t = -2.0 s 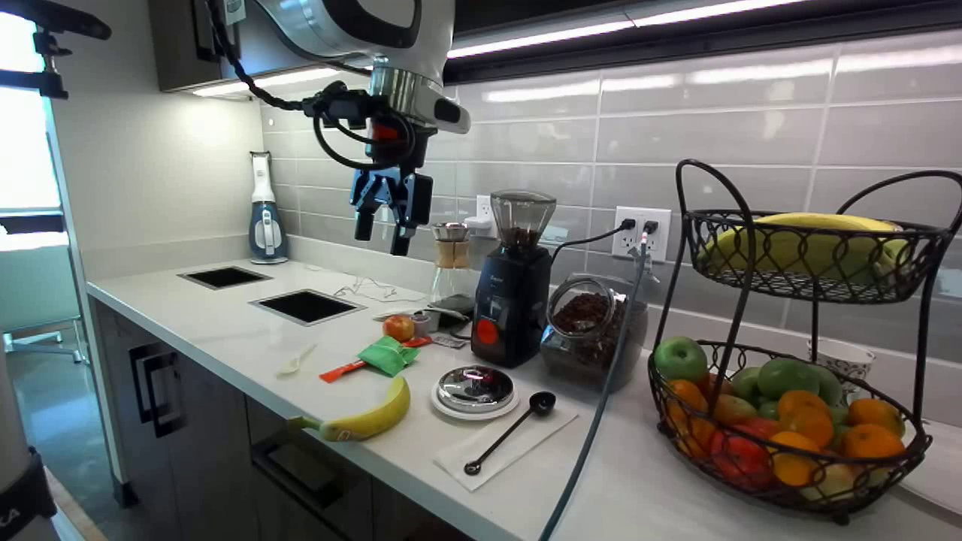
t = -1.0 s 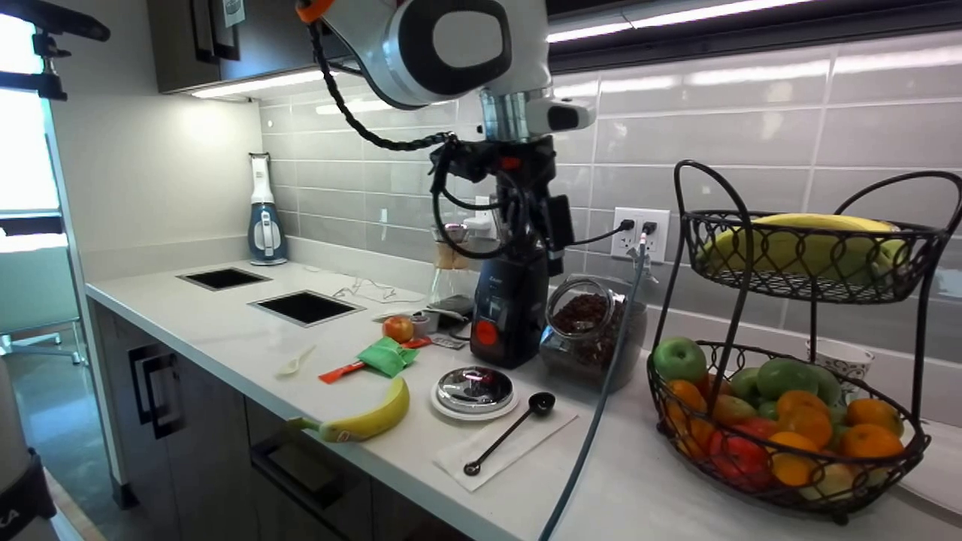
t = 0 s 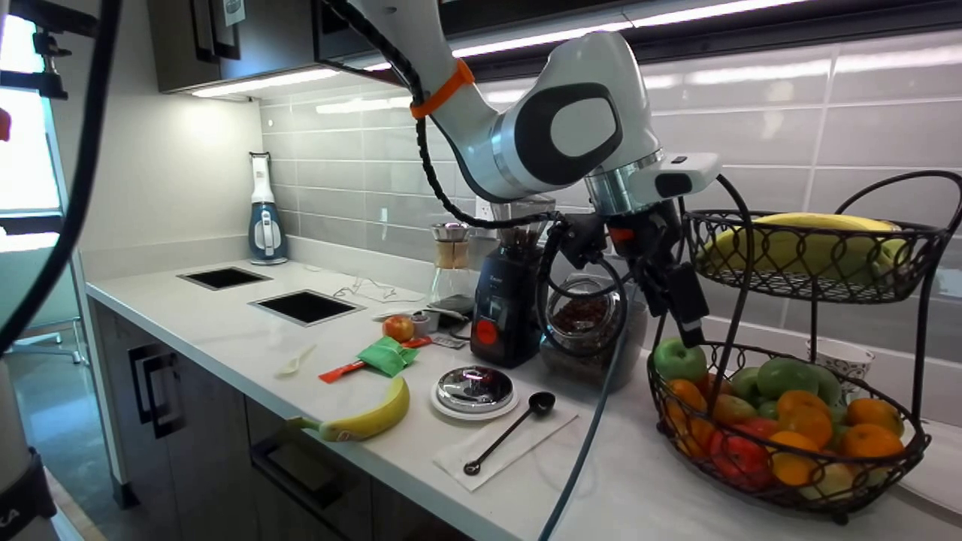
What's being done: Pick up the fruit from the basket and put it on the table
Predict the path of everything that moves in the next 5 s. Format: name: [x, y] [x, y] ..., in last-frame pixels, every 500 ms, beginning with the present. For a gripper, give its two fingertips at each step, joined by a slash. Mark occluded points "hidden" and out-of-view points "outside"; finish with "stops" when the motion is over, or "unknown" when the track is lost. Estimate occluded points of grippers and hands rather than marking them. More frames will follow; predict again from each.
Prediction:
gripper: [695, 342]/[661, 314] [699, 342]/[665, 314] [694, 373]/[657, 344] [704, 380]/[661, 353] [710, 389]/[664, 361] [708, 399]/[655, 371] [698, 398]/[645, 368] [702, 397]/[651, 365] [706, 384]/[654, 353] [722, 386]/[669, 356] [732, 395]/[678, 366]

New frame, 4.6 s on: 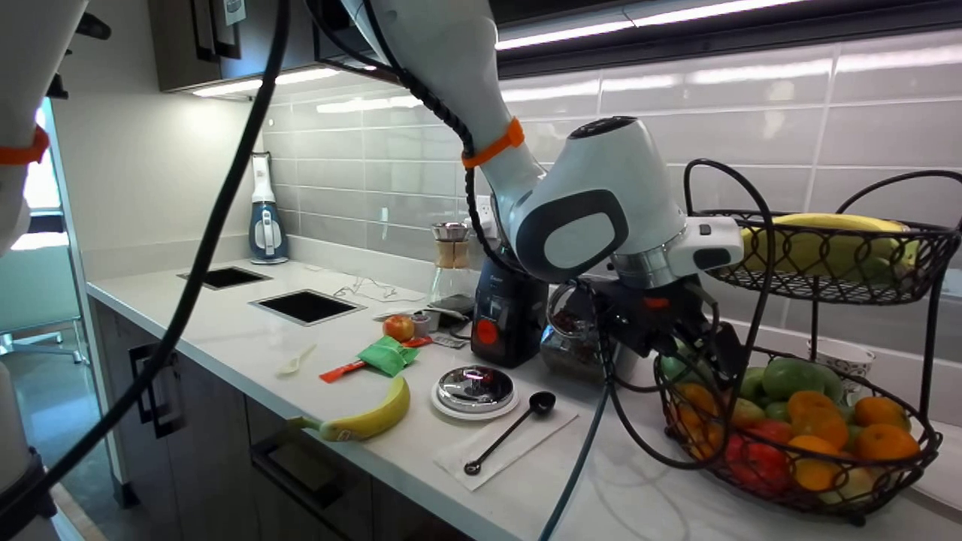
gripper: [725, 384]/[672, 355] [732, 396]/[679, 368] [728, 402]/[678, 373] [724, 409]/[674, 380] [724, 413]/[674, 383] [714, 413]/[682, 393] [719, 414]/[680, 391] [712, 419]/[690, 406] [703, 410]/[694, 405] stops

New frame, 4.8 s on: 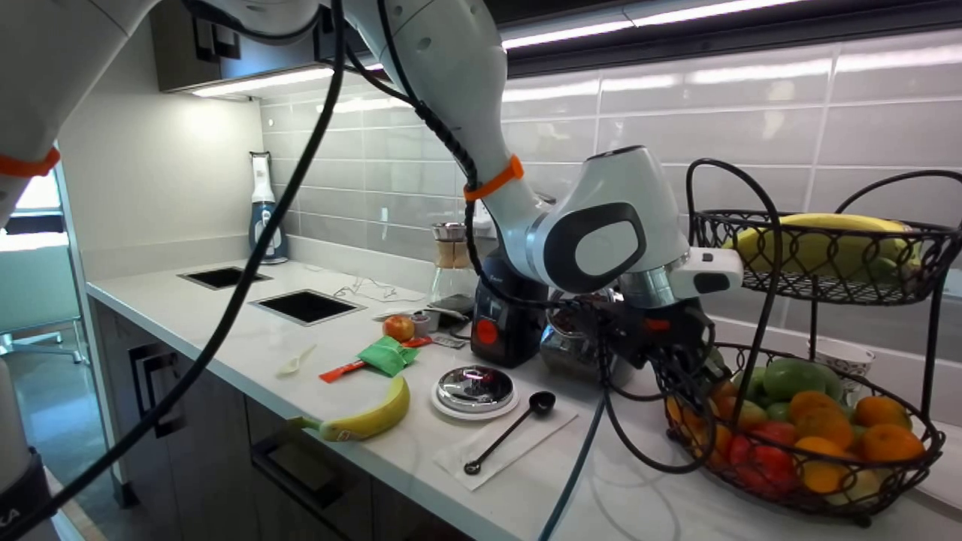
orange: [687, 413] [687, 412] [688, 411] [689, 410] [690, 409] [690, 409] [690, 409] [690, 408] [690, 407] [691, 403] [694, 392]
green apple: [700, 367] [695, 369] [710, 381] [727, 392] [741, 403] stops
gripper: [701, 412]/[700, 411] [704, 401]/[692, 393] [707, 396]/[668, 371] [695, 396]/[653, 364] [702, 384]/[660, 351] [710, 397]/[667, 363] [718, 410]/[674, 374] [719, 419]/[677, 386] [711, 418]/[692, 400] [709, 412]/[693, 397] [714, 380]/[698, 366]

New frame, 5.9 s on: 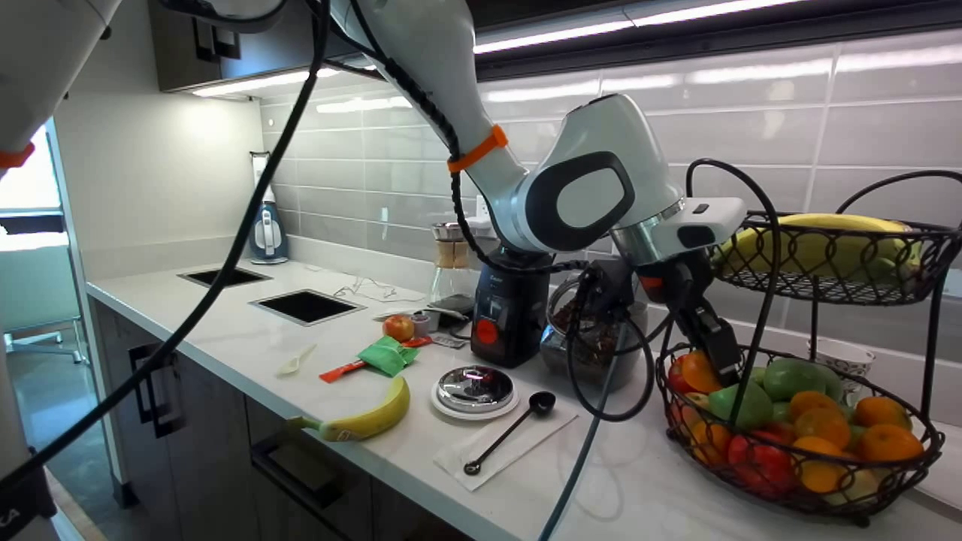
orange: [700, 373] [663, 383] [570, 382] [528, 385] [516, 391] [514, 387] [526, 403] [535, 430] [539, 444] [542, 452] [545, 460]
gripper: [730, 383]/[715, 368] [688, 400]/[676, 387] [590, 402]/[580, 394] [537, 406]/[530, 393] [533, 411]/[526, 397] [525, 404]/[518, 388] [540, 422]/[529, 403] [551, 449]/[539, 430] [555, 463]/[538, 438] [566, 464]/[536, 420] [576, 455]/[551, 413]

